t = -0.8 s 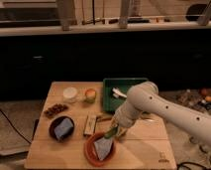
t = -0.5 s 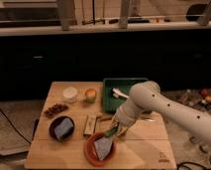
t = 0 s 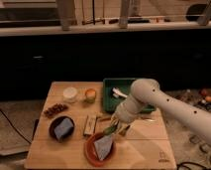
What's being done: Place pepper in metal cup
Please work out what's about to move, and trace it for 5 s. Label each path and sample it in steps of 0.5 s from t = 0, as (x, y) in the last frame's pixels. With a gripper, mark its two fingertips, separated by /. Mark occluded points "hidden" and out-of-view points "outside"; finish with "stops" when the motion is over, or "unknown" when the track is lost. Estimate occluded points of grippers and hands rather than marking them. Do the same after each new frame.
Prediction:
green pepper: (110, 130) (112, 130) (113, 129) (114, 128) (115, 126) (117, 125) (119, 124) (120, 123) (121, 123) (122, 122) (122, 124)
robot's right gripper: (114, 131)/(113, 129) (115, 131)/(114, 129) (116, 131)/(115, 130) (118, 131)/(117, 129) (118, 128)/(117, 127) (119, 128)/(119, 127) (121, 127)/(120, 125) (124, 132)/(117, 119) (128, 136)/(116, 114) stops

